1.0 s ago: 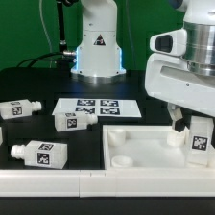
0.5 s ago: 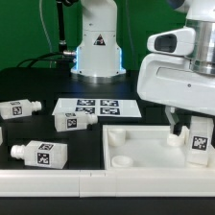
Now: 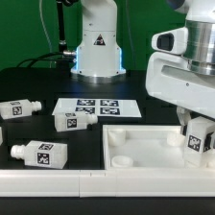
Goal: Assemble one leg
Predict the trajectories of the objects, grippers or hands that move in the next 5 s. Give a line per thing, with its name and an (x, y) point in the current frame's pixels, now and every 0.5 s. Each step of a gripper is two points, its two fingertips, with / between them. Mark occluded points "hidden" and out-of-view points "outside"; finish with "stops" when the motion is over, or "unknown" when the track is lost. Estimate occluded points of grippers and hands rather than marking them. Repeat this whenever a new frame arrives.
gripper: (192, 137)/(208, 144) (200, 137)/(203, 145) (195, 134)/(206, 149) (188, 135)/outside (183, 137)/outside (192, 139)/(208, 146) (195, 138)/(201, 147) (197, 137)/(200, 149) (190, 134)/outside (177, 135)/outside (187, 138)/(208, 142)

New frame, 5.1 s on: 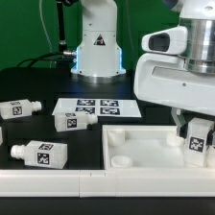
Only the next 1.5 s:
gripper: (188, 138)/(207, 142) (187, 137)/(201, 144) (191, 135)/(193, 143) (192, 134)/(192, 142)

